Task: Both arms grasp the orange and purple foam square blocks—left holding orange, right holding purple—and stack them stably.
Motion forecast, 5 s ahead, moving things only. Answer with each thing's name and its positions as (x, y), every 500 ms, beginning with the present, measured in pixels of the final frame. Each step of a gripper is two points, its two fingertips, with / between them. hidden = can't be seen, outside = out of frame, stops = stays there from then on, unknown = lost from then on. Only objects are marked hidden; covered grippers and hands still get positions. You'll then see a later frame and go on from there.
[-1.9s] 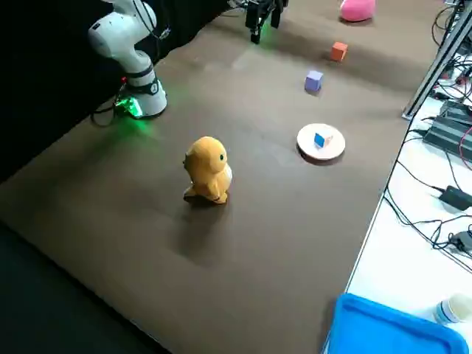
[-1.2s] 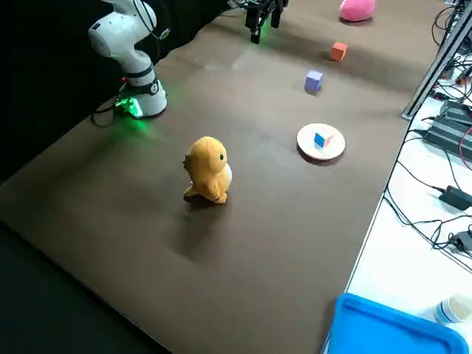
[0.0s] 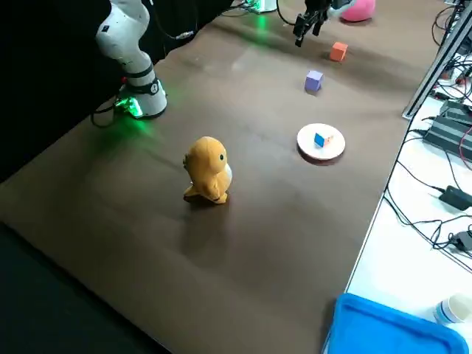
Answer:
left gripper: (299, 46)/(316, 35) (298, 41)/(321, 38) (299, 45)/(323, 47) (301, 54)/(323, 58) (302, 63)/(323, 70) (302, 66)/(323, 74) (302, 69)/(322, 77) (303, 71)/(322, 78) (303, 72)/(322, 80) (305, 73)/(321, 80) (309, 70)/(322, 76)
right gripper: outside outside outside outside (339, 21)/(353, 26) (333, 29)/(348, 34) (330, 35)/(345, 39) (330, 37)/(346, 42) (331, 40)/(347, 44) (332, 43)/(347, 47) (333, 46)/(346, 50)

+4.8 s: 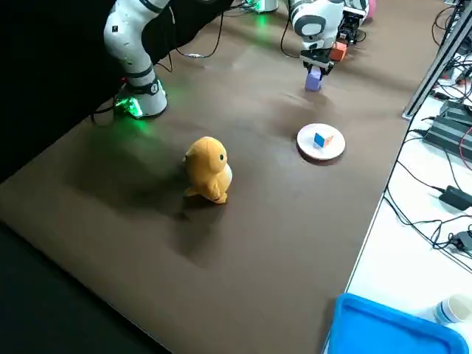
purple foam block: (313, 80) (316, 71) (319, 61) (322, 52) (322, 51) (322, 52) (322, 54) (322, 55) (321, 56) stops
orange foam block: (338, 52) (338, 52) (337, 53) (336, 54) (325, 63) (319, 68) stops
left gripper: (308, 74)/(321, 80) (311, 64)/(324, 70) (314, 55)/(326, 61) (316, 46)/(329, 52) (317, 45)/(329, 51) (317, 45)/(330, 51) (317, 47)/(330, 53) (316, 49)/(330, 55) (315, 50)/(329, 56) stops
right gripper: (333, 45)/(347, 49) (332, 47)/(346, 52) (332, 49)/(346, 54) (331, 51)/(344, 57) (321, 59)/(334, 64) (314, 63)/(328, 69) (314, 64)/(327, 71) stops

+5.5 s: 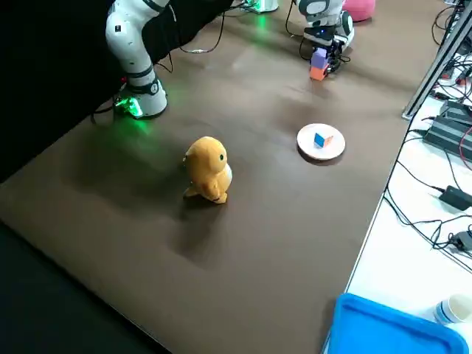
left gripper: (313, 52)/(327, 58) (313, 52)/(327, 58) (313, 52)/(328, 58) (312, 52)/(330, 58) (311, 52)/(331, 59) (311, 51)/(332, 59) (311, 50)/(333, 58) (310, 48)/(333, 56) (312, 43)/(335, 50) (315, 36)/(339, 41) (318, 29)/(342, 32)
right gripper: (313, 66)/(327, 74) (313, 66)/(327, 74) (313, 66)/(327, 74) (313, 66)/(327, 74) (313, 66)/(327, 74) (312, 67)/(329, 75) (311, 67)/(331, 76) (311, 67)/(332, 76) (313, 65)/(333, 75) (315, 63)/(335, 72) (318, 61)/(337, 70)

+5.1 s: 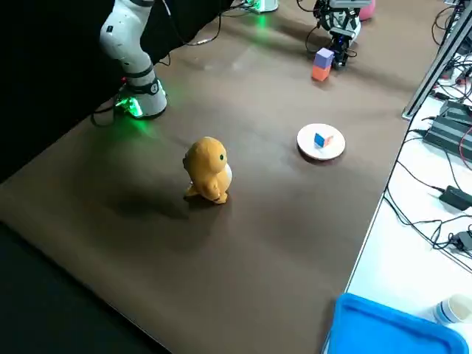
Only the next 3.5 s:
left gripper: (319, 28)/(343, 31) (310, 43)/(331, 32) (288, 51)/(306, 33) (275, 46)/(293, 29) (263, 41)/(282, 24) (256, 41)/(277, 24) (249, 43)/(273, 24) (249, 43)/(272, 24)
right gripper: (318, 61)/(338, 69) (332, 45)/(352, 51) (344, 29)/(362, 38) outside outside outside outside outside

